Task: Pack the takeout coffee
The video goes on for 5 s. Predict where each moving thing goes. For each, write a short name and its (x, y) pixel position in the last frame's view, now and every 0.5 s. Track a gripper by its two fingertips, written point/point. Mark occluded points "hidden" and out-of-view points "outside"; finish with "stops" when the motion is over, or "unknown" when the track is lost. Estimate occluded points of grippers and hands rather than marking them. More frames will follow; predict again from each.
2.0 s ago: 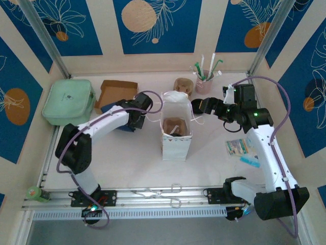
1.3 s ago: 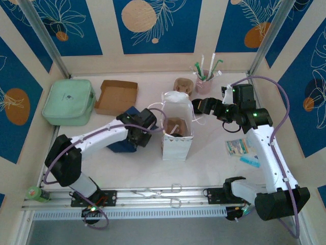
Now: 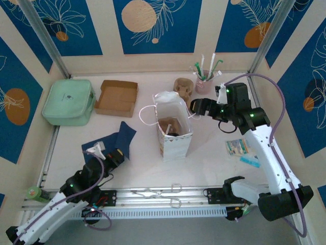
dark blue napkin: (111, 145) (116, 148) (118, 149) (120, 148) (122, 148) (124, 136) (127, 106) (134, 86) (151, 79) (164, 81) (170, 85)
robot's left gripper: (120, 151)/(120, 151) (114, 154)/(128, 149) (115, 145)/(132, 142) (117, 147)/(129, 144) (121, 148)/(126, 147) (122, 132)/(123, 132) (125, 99)/(126, 99) (134, 81)/(134, 81) (151, 73)/(151, 73) (161, 67)/(161, 67) (171, 69)/(171, 69)
robot's right gripper: (196, 107)/(211, 111) (194, 104)/(210, 107) (195, 105)/(211, 107) (195, 106)/(211, 108) (198, 105)/(214, 108) (198, 105)/(214, 108) (199, 103)/(216, 104) (185, 108)/(202, 103) (172, 102)/(183, 96) (170, 94)/(179, 89) (168, 90)/(174, 86)

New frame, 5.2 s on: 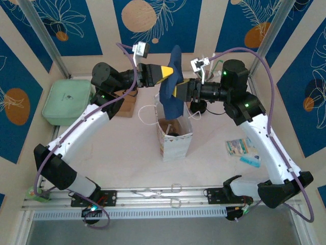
dark blue napkin: (172, 87) (175, 95) (171, 96) (169, 97) (166, 98) (164, 98) (165, 98) (165, 97) (167, 102) (167, 104) (168, 106)
robot's left gripper: (173, 71)/(172, 71) (166, 74)/(165, 73) (140, 75)/(147, 75) (142, 100)/(150, 98) (143, 109)/(149, 107) (145, 113)/(146, 113) (145, 113)/(146, 113) (146, 113)/(146, 113) (146, 112)/(146, 112) (146, 112)/(146, 112) (145, 110)/(145, 109)
robot's right gripper: (170, 88)/(173, 86) (176, 90)/(177, 90) (171, 92)/(171, 92) (171, 93)/(171, 93) (164, 98)/(164, 98) (164, 98)/(164, 98) (165, 97)/(166, 97) (166, 94)/(166, 94) (166, 100)/(176, 95) (166, 102)/(178, 97) (165, 78)/(177, 73)

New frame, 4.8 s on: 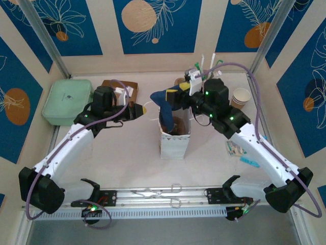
dark blue napkin: (168, 105) (169, 109) (170, 114) (171, 117) stops
robot's left gripper: (145, 110)/(145, 110) (145, 109)/(145, 109) (144, 110)/(145, 110) (144, 110)/(144, 110) (143, 109)/(144, 109) (142, 109)/(144, 108) (142, 109)/(143, 109) (139, 109)/(143, 108) (133, 107)/(144, 107) (139, 115)/(148, 114) (147, 116)/(154, 115)
robot's right gripper: (168, 91)/(180, 86) (158, 87)/(165, 84) (170, 100)/(175, 99) (168, 102)/(172, 100) (166, 89)/(172, 86) (169, 106)/(178, 104) (169, 104)/(177, 104) (166, 92)/(178, 90) (179, 90)/(193, 89) (187, 108)/(198, 106) (187, 111)/(191, 110)

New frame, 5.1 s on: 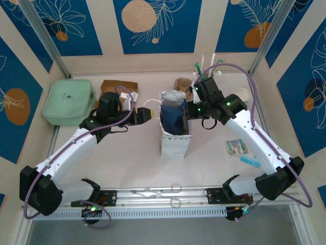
robot's left gripper: (148, 116)/(154, 114) (149, 115)/(154, 114) (148, 112)/(154, 111) (139, 108)/(150, 107) (129, 104)/(144, 105) (116, 99)/(134, 101) (108, 99)/(127, 103) (97, 103)/(118, 106) (90, 114)/(112, 115) (88, 120)/(110, 121) (86, 125)/(107, 125)
robot's right gripper: (188, 111)/(190, 110) (189, 109)/(189, 109) (187, 105)/(190, 105) (182, 99)/(196, 98) (188, 92)/(205, 90) (198, 91)/(217, 89) (205, 91)/(227, 90) (214, 97)/(237, 96) (216, 108)/(239, 107) (215, 121)/(237, 120) (214, 127)/(234, 128)

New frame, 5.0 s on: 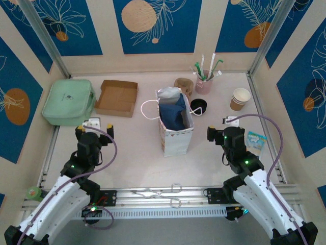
robot's left gripper: (86, 125)/(107, 125) (84, 128)/(105, 127) (86, 132)/(106, 132) (87, 136)/(107, 136) (86, 136)/(106, 135) (86, 134)/(106, 133) (84, 134)/(104, 132) (82, 133)/(102, 130) (83, 131)/(103, 128) (83, 130)/(103, 127) (84, 129)/(103, 125)
robot's right gripper: (214, 127)/(234, 128) (216, 130)/(236, 133) (217, 134)/(237, 137) (218, 137)/(237, 141) (220, 134)/(239, 139) (219, 130)/(238, 135) (218, 127)/(237, 132) (217, 125)/(235, 129) (215, 122)/(234, 126) (213, 121)/(231, 124) (211, 117)/(230, 119)

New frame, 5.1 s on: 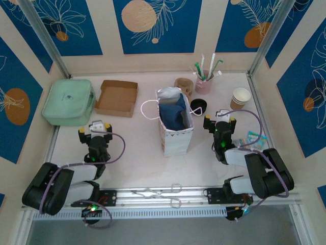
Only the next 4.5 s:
robot's left gripper: (84, 128)/(103, 124) (82, 126)/(102, 121) (87, 123)/(106, 120) (96, 120)/(114, 121) (95, 114)/(114, 115) (94, 116)/(112, 116) stops
robot's right gripper: (211, 116)/(230, 118) (208, 116)/(226, 117) (209, 114)/(227, 114) (206, 116)/(224, 116) (209, 112)/(226, 112) (207, 114)/(224, 115) (211, 113)/(229, 115) stops

